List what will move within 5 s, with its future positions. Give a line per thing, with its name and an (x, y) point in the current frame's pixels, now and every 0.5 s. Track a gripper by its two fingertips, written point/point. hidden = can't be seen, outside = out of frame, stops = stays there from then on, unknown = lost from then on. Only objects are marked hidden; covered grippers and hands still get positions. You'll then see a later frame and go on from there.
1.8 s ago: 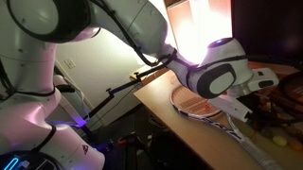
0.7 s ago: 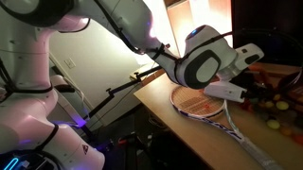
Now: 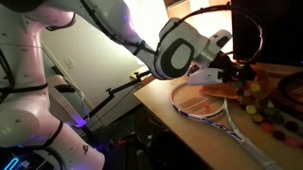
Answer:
multicolored felt ball garland: (272, 115) (263, 115) (256, 114) (249, 113) (241, 110) (233, 105) (227, 103) (222, 101) (220, 100) (221, 101) (222, 103)
gripper: (249, 84)/(246, 84) (226, 88)/(224, 88) (212, 99)/(210, 99) (209, 102)/(207, 103) (203, 98)/(202, 98) (195, 94)/(194, 95) (191, 92)/(190, 93) (184, 89)/(183, 90) (191, 84)/(190, 85) (199, 81)/(194, 84) (207, 85)/(194, 93)

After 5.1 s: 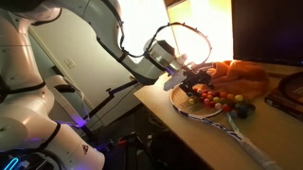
multicolored felt ball garland: (222, 103) (222, 103) (222, 103) (222, 103) (222, 103) (222, 103) (225, 101) (228, 101) stops
gripper: (212, 88)/(198, 95) (237, 105)/(216, 106) (242, 111)/(221, 111) (237, 104)/(216, 107) (238, 96)/(218, 102) (241, 96)/(222, 101) (239, 101)/(232, 102) (241, 100)/(238, 101) (237, 96)/(236, 96) (224, 88)/(223, 89) (217, 89)/(217, 90)

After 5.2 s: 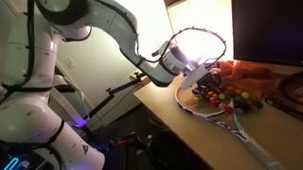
gripper: (223, 91)/(219, 93) (233, 96)/(217, 101) (232, 95)/(215, 100) (232, 94)/(213, 99) (234, 77)/(215, 86) (235, 89)/(216, 95) (244, 96)/(223, 101) (250, 95)/(228, 100) (256, 97)/(233, 100) (256, 99)/(233, 102) (258, 100)/(234, 102)

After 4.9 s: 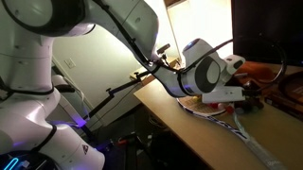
multicolored felt ball garland: (228, 100) (233, 100) (233, 99) (232, 97) (229, 94) (224, 94) (219, 94) (216, 94) stops
white and blue tennis racket: (227, 122) (233, 123) (233, 123) (233, 123) (233, 123) (233, 123) (231, 122) (229, 122) stops
gripper: (257, 100)/(234, 102) (257, 101)/(240, 103) (256, 100)/(251, 101) (256, 89)/(252, 91) (245, 75)/(241, 77) (224, 87)/(221, 89) (217, 91)/(214, 93) (212, 90)/(210, 91) (214, 85)/(205, 91) (214, 80)/(201, 90) (218, 75)/(203, 86)

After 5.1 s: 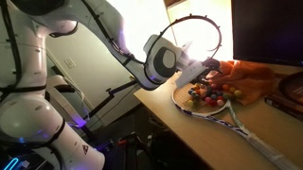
gripper: (221, 72)/(206, 83) (230, 76)/(213, 85) (238, 85)/(219, 92) (244, 83)/(224, 90) (246, 80)/(226, 87) (249, 83)/(228, 89) (251, 86)/(231, 92) (247, 90)/(239, 92) (242, 90)/(242, 90) (246, 89)/(239, 91) (251, 89)/(233, 94)

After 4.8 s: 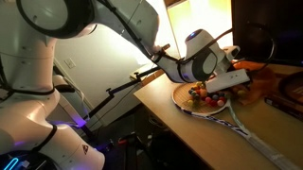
multicolored felt ball garland: (214, 94) (214, 94) (214, 94) (214, 94) (214, 93) (212, 92) (209, 93) (206, 94) (202, 96) (199, 96) (196, 97)
white and blue tennis racket: (227, 122) (227, 122) (227, 122) (227, 122) (227, 122) (227, 122) (227, 123) (226, 123) (223, 123) stops
orange cloth: (242, 81) (242, 81) (242, 81) (242, 81) (242, 81) (242, 81) (241, 81) (241, 82) (238, 82) (236, 82) (236, 82)
gripper: (249, 89)/(235, 93) (254, 89)/(232, 95) (253, 90)/(233, 95) (247, 93)/(239, 95) (245, 91)/(241, 92) (240, 78)/(236, 80) (223, 79)/(220, 82) (215, 87)/(212, 89) (213, 87)/(210, 89) (201, 87)/(198, 89) (191, 88)/(189, 91)

